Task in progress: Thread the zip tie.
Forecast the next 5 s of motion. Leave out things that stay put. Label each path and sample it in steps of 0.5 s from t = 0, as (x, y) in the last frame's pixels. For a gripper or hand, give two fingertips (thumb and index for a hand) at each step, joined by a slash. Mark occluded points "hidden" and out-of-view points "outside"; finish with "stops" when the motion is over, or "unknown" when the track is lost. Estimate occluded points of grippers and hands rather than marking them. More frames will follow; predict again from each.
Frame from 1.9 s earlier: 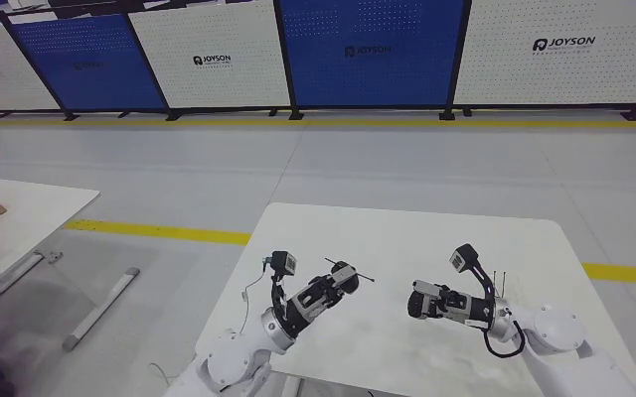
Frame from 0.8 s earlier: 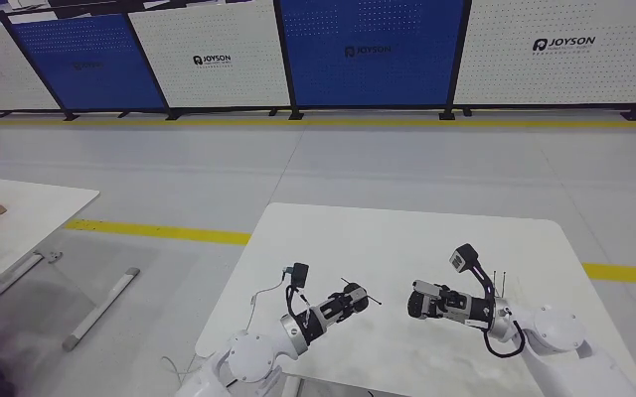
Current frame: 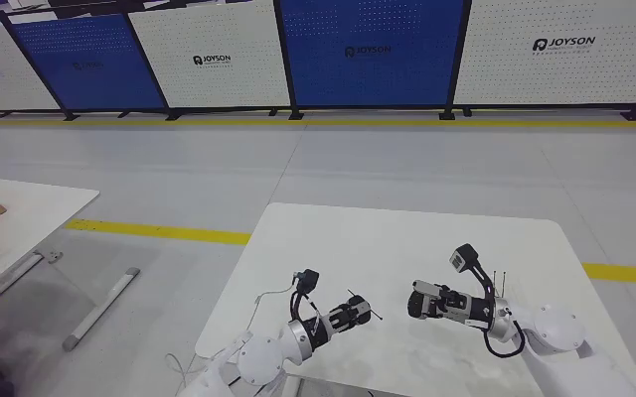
black zip tie: (365, 305) (363, 287) (357, 284) (366, 289) stops
robot's left gripper: (370, 303)/(370, 303) (368, 284)/(368, 284) (362, 281)/(362, 281) (372, 287)/(373, 287) (363, 277)/(363, 277) (368, 282)/(368, 282) stops
robot's right gripper: (416, 284)/(407, 303) (416, 284)/(407, 303) (416, 284)/(407, 303) (416, 284)/(407, 303) (416, 284)/(407, 303) (416, 284)/(407, 303) (413, 292)/(422, 301) (420, 292)/(446, 302) (452, 300)/(476, 293) (466, 299)/(489, 298) (486, 291)/(513, 295)

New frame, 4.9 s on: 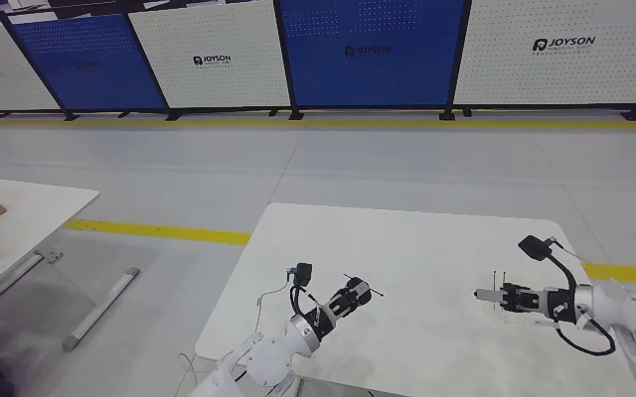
robot's right gripper: (476, 294)/(502, 297) (479, 281)/(519, 290) (474, 278)/(513, 289) (475, 275)/(529, 289) (475, 275)/(529, 289) (473, 275)/(526, 288) (474, 279)/(527, 291) (484, 281)/(528, 295) (491, 284)/(519, 294) stops

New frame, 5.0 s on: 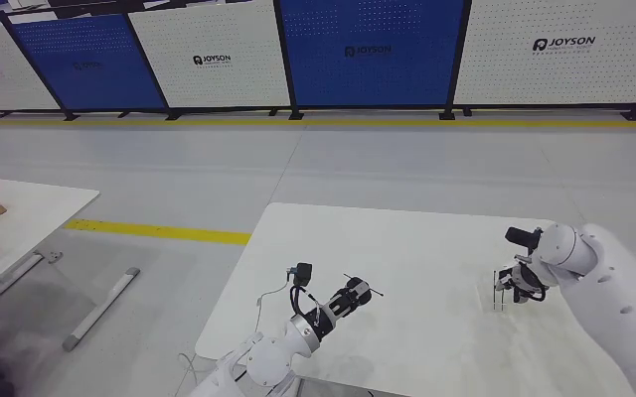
robot's right gripper: (493, 287)/(515, 295) (496, 288)/(514, 295) (498, 289)/(511, 294) (494, 289)/(510, 295) (494, 291)/(511, 297) (500, 294)/(506, 296) (503, 295)/(503, 295) stops

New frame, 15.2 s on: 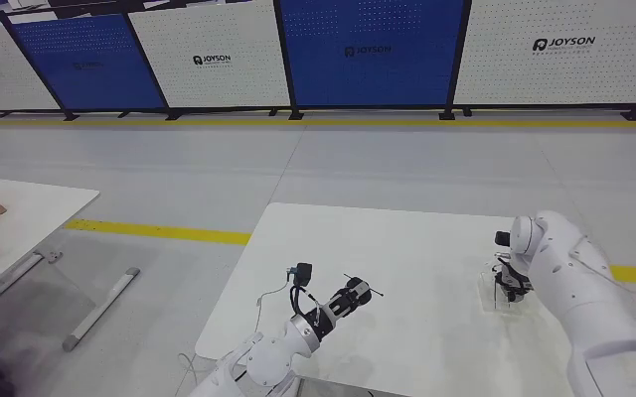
black zip tie: (507, 289) (507, 287) (507, 285) (506, 279) (506, 276) (508, 279) (508, 283) (506, 286) (505, 289) (504, 293) (503, 302)
hand on the left: outside outside (602, 5)/(604, 9) (451, 6)/(452, 11) (322, 14)/(323, 19) (233, 45)/(235, 50) (185, 74)/(189, 78) outside outside outside outside
hand on the right: outside outside outside outside outside (331, 50)/(335, 55) outside outside (33, 70)/(38, 72) outside outside
robot's right gripper: (503, 294)/(510, 296) (506, 293)/(507, 293) (507, 289)/(507, 289) (504, 285)/(504, 286) (504, 279)/(504, 279) (505, 291)/(506, 291) (507, 289)/(508, 289) (505, 290)/(505, 290) (504, 296)/(504, 296) (497, 294)/(511, 296) (499, 288)/(512, 291)

